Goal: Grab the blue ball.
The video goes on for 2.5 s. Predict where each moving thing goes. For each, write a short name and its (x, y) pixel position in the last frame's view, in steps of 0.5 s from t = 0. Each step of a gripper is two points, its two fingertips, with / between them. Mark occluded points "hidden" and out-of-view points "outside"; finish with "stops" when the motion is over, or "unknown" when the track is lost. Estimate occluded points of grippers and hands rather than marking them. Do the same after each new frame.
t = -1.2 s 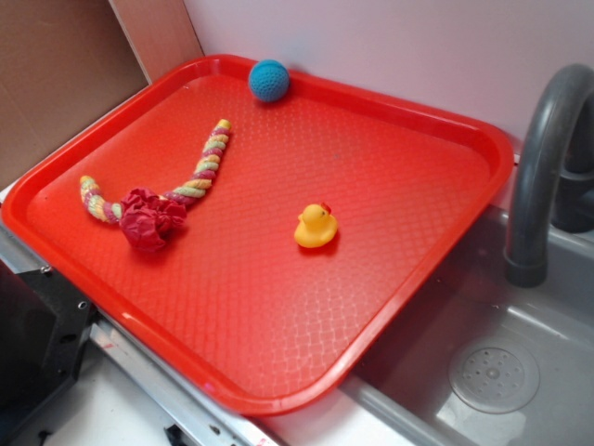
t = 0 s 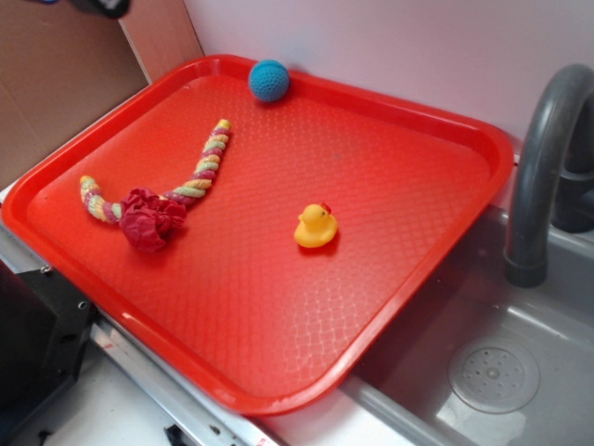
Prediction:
blue ball: (269, 81) (269, 81) (269, 81) (266, 82) (248, 85) (231, 88)
robot's right gripper: outside/(124, 0) (149, 14)/(200, 27) (206, 50)/(250, 69) (246, 72)/(283, 91) (266, 87)/(292, 101) (247, 99)/(269, 110)

